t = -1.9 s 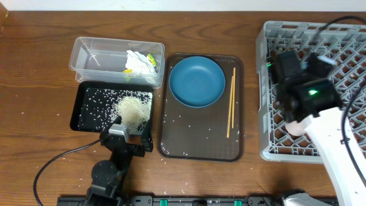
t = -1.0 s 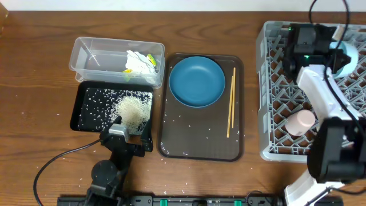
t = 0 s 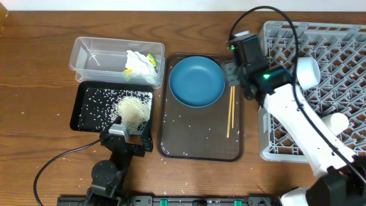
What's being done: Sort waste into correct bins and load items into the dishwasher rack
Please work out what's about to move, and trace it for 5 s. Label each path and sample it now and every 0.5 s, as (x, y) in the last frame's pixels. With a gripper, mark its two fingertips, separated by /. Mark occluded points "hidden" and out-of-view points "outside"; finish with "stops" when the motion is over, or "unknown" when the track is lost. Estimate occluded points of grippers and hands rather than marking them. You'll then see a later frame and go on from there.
dark blue plate: (197, 81) (216, 71) (234, 60) hidden (357, 61) (339, 63) (317, 66) (304, 71) stops
robot's right gripper: (225, 69)/(245, 65) (218, 98)/(219, 98) (255, 73)/(255, 73) outside outside (339, 53)/(361, 46) (286, 58)/(317, 51) (227, 92)/(238, 93) (223, 107)/(229, 108) (219, 108)/(227, 109) (228, 101)/(238, 101)

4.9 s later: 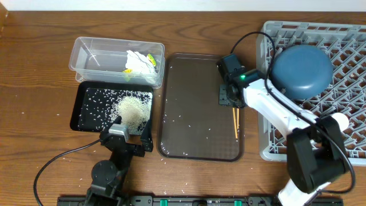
wooden chopstick: (233, 108) (232, 109) (254, 93) (273, 78) (269, 80) hidden hidden hidden hidden hidden hidden
wooden chopstick: (238, 98) (235, 98) (234, 98) (234, 98) (234, 98) (234, 98) (234, 100) (256, 86) (278, 74) (273, 84) (271, 89)
robot's right gripper: (227, 99)/(237, 99) (231, 104)/(231, 104) (252, 78)/(252, 78) (281, 73)/(281, 73) (251, 78)/(262, 77) (227, 89)/(236, 88) (233, 97)/(233, 97) (260, 66)/(260, 66) (268, 74)/(279, 74) (257, 89)/(290, 81) (274, 134)/(311, 124)

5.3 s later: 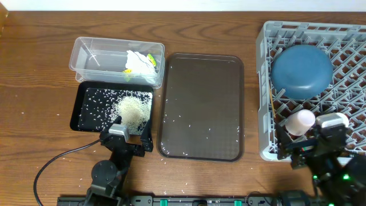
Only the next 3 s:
robot's right gripper: (276, 124)/(314, 115) (260, 125)/(292, 118) (257, 121)/(288, 114) stops

